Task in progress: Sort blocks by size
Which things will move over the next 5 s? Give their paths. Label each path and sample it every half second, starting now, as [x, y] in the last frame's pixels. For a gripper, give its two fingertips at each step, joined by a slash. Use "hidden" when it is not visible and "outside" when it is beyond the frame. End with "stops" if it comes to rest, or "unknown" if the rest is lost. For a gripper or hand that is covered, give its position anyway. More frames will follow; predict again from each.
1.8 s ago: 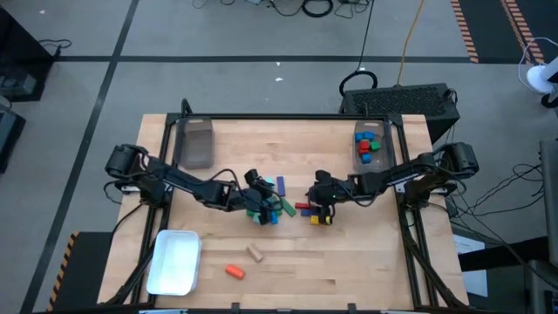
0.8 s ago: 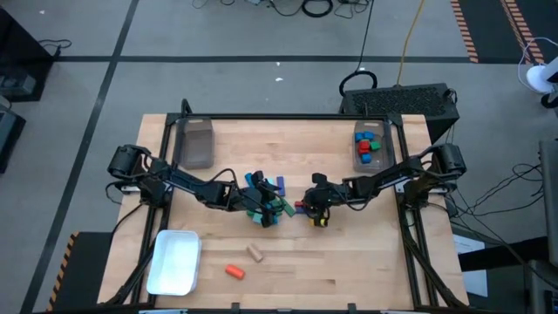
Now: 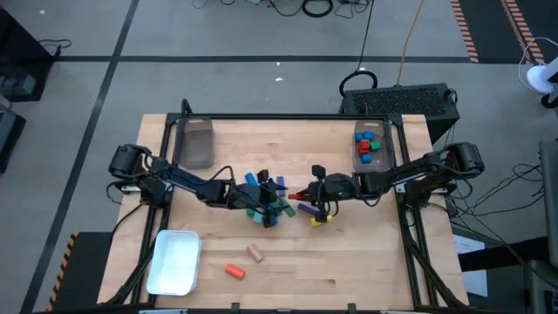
red rectangular block: [297, 197] [296, 200] [293, 195] [273, 174] [226, 151] [202, 143] [198, 145] hidden hidden hidden [203, 155]
purple rectangular block: [307, 209] [307, 209] [307, 209] [307, 209] [307, 209] [307, 209] [307, 209] [307, 209] [306, 208] [304, 205] [299, 200]
yellow cylinder: [319, 222] [319, 221] [319, 221] [319, 221] [319, 221] [319, 221] [319, 221] [320, 222] [323, 229] [329, 241] [334, 251]
robot's left gripper: [288, 189]/[291, 205] [292, 193]/[294, 203] [293, 198]/[293, 201] [267, 172]/[268, 175] [218, 147]/[221, 149] [195, 148]/[198, 149] [192, 147]/[197, 148] [199, 146]/[206, 148] [229, 144]/[234, 148] [254, 160]/[257, 167] [273, 185]/[274, 193]
robot's right gripper: [297, 198]/[296, 196] [295, 200]/[295, 198] [295, 201]/[295, 197] [302, 194]/[303, 186] [305, 197]/[306, 189] [305, 201]/[305, 193] [304, 204]/[304, 193] [305, 210]/[305, 199] [306, 212]/[306, 203] [303, 206]/[304, 204] [297, 199]/[297, 196]

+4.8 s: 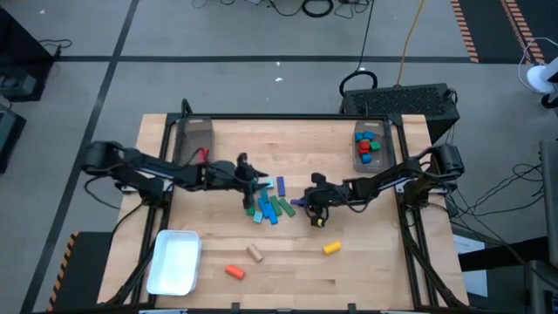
purple rectangular block: [301, 202] [296, 195] [296, 197] [295, 198] [295, 198] [295, 200] [296, 201] [295, 199] [291, 194] [267, 162] [224, 151]
yellow cylinder: [331, 247] [337, 258] [344, 271] [350, 284] [355, 294] [360, 292] [364, 282] [366, 280] [362, 287] [357, 296] [360, 290]
robot's left gripper: [269, 177]/[270, 185] [278, 190]/[278, 198] [288, 189]/[289, 202] [289, 189]/[289, 203] [295, 194]/[294, 202] [297, 198]/[297, 205] [297, 200]/[297, 204] [297, 200]/[297, 203] [290, 189]/[291, 192] [264, 158]/[266, 161] [223, 148]/[226, 149]

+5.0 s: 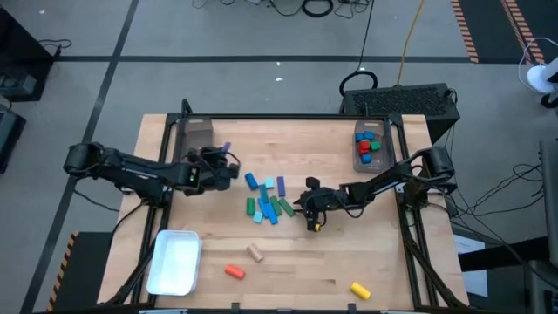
purple rectangular block: [224, 151] [210, 149] hidden hidden hidden hidden hidden hidden hidden hidden hidden
green rectangular block: [287, 207] [287, 207] [287, 207] [287, 207] [287, 207] [284, 205] [281, 194] [277, 183] [276, 178] stops
yellow cylinder: [360, 290] [364, 284] [365, 280] [363, 285] [360, 290] stops
robot's left gripper: [223, 148]/[226, 149] [205, 146]/[208, 146] [201, 145]/[206, 146] [205, 146]/[211, 147] [219, 137]/[224, 139] [220, 136]/[225, 140] [247, 153]/[250, 159] [254, 159]/[257, 164] [269, 173]/[271, 179] [271, 168]/[274, 180] [272, 166]/[275, 179]
robot's right gripper: [292, 210]/[293, 204] [290, 209]/[291, 204] [286, 208]/[288, 201] [288, 209]/[292, 197] [283, 215]/[288, 203] [285, 207]/[287, 202] [280, 196]/[282, 191] [277, 185]/[278, 180] [279, 177]/[280, 172] stops

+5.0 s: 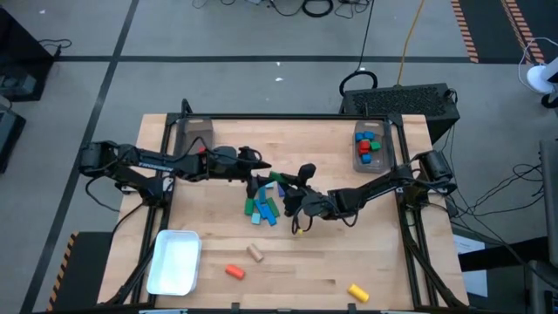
green rectangular block: [278, 178] [278, 177] [277, 176] [276, 173] [274, 169] [266, 163] [229, 150] [209, 144] hidden [208, 142] hidden
robot's left gripper: [272, 166]/[275, 179] [271, 160]/[276, 172] [271, 164]/[276, 175] [274, 171]/[276, 175] [275, 172]/[275, 175] [262, 162]/[263, 164] [225, 147]/[228, 150] [197, 144]/[200, 145] [192, 141]/[197, 143] [191, 138]/[199, 142] [208, 136]/[215, 141]
robot's right gripper: [279, 179]/[281, 175] [279, 179]/[281, 174] [278, 178]/[280, 173] [278, 177]/[280, 172] [278, 177]/[281, 171] [284, 181]/[289, 169] [281, 190]/[285, 178] [283, 200]/[285, 187] [283, 200]/[284, 187] [282, 197]/[283, 185] [278, 194]/[283, 184]

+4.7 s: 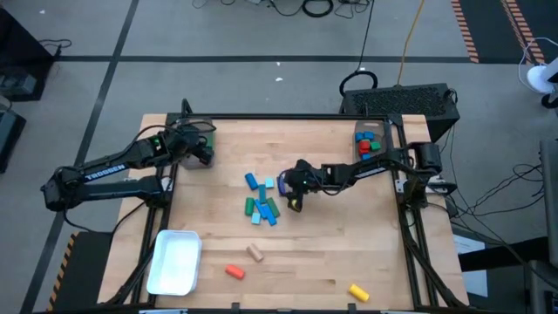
purple rectangular block: [281, 186] [279, 181] [286, 176] [291, 175] [291, 173] [287, 174] [283, 177] [279, 180] [274, 184] [272, 187] [267, 171]
robot's left gripper: [199, 138]/[206, 143] [211, 138]/[218, 142] [223, 145]/[230, 150] [237, 144]/[243, 150] [237, 145]/[243, 151] [247, 151]/[251, 157] [261, 163]/[263, 171] [267, 175]/[267, 184] [271, 179]/[270, 188] [270, 185]/[270, 189] [266, 171]/[266, 174]
robot's right gripper: [280, 194]/[283, 183] [278, 189]/[285, 180] [291, 189]/[295, 178] [289, 182]/[294, 171] [289, 179]/[297, 169] [291, 180]/[296, 173] [288, 179]/[289, 177] [283, 182]/[284, 179] [278, 188]/[279, 186] [277, 189]/[278, 187] [285, 186]/[288, 178]

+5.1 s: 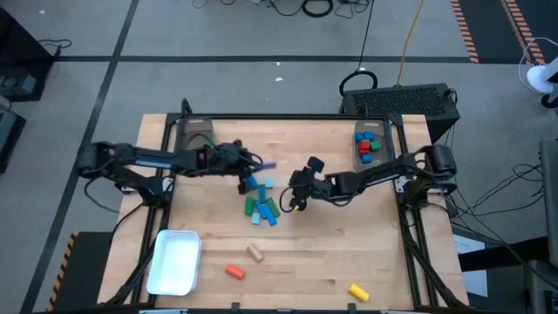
purple rectangular block: [266, 166] [224, 140] hidden hidden hidden hidden hidden hidden hidden hidden hidden
light blue cube: [269, 182] [269, 182] [269, 182] [269, 182] [269, 182] [269, 182] [269, 182] [269, 182] [279, 182] [297, 181] [315, 180]
robot's left gripper: [261, 165]/[261, 168] [222, 144]/[224, 146] [202, 140]/[204, 142] [197, 143]/[200, 144] [194, 143]/[202, 145] [200, 138]/[209, 141] [209, 134]/[217, 138] [218, 135]/[226, 141] stops
robot's right gripper: [288, 184]/[292, 175] [291, 186]/[295, 176] [291, 187]/[295, 177] [290, 187]/[295, 177] [289, 186]/[293, 176] [271, 187]/[273, 176] [268, 189]/[270, 171] [268, 189]/[269, 176] [270, 186]/[271, 178] [283, 194]/[281, 187] [313, 183]/[313, 175]

